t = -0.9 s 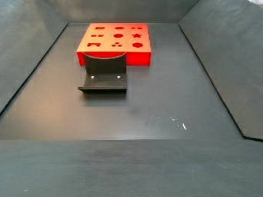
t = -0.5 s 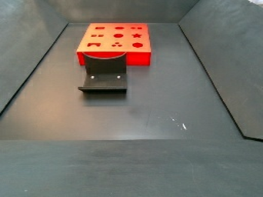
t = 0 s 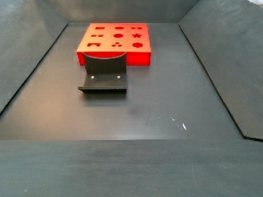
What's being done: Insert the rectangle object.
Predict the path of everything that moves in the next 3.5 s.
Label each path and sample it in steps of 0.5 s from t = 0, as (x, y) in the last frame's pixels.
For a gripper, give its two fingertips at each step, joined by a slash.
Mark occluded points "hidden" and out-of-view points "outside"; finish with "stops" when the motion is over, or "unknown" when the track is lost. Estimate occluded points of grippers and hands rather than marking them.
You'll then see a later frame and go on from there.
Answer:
purple rectangular block: hidden (117, 1) (109, 4) (102, 6) (97, 8) (96, 12) (100, 16) (99, 19)
robot gripper: outside outside outside outside outside (89, 5)/(101, 7) (94, 10)/(105, 12) (93, 14)/(105, 16)

